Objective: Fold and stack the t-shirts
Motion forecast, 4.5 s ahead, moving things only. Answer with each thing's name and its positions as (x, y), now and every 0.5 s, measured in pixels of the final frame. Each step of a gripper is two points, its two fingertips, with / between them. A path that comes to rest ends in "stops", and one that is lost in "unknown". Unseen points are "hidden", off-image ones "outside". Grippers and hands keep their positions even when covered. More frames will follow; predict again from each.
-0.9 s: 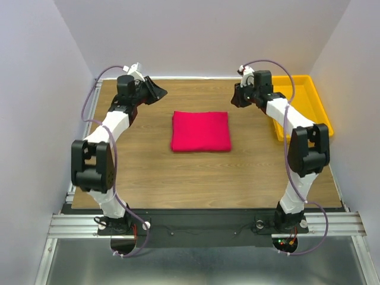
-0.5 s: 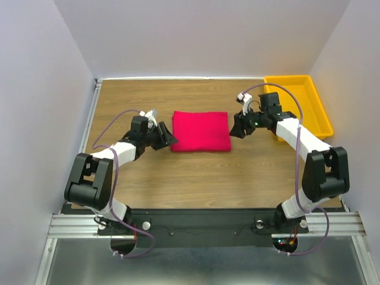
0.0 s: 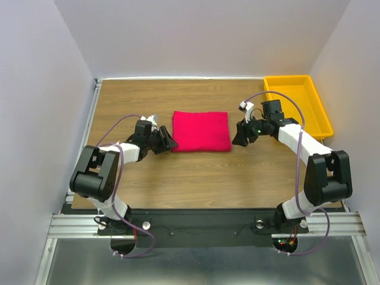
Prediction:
folded red t-shirt: (201, 131) (202, 132) (198, 131) (184, 129) (151, 117) (128, 114) stops
robot's left gripper: (170, 147)/(178, 144) (176, 146)/(185, 144) (181, 147)/(181, 147) (157, 135)/(157, 135) (125, 127)/(125, 127) (102, 124)/(103, 124) (88, 114)/(95, 109) (107, 121)/(116, 117) (114, 111)/(135, 111) (111, 121)/(132, 120)
robot's right gripper: (232, 142)/(238, 137) (234, 141)/(240, 136) (236, 142)/(242, 137) (238, 142)/(243, 137) (238, 142)/(244, 137) (238, 142)/(243, 137) (238, 142)/(243, 137) (243, 139)/(249, 134) (255, 129)/(271, 120) (275, 114)/(297, 115)

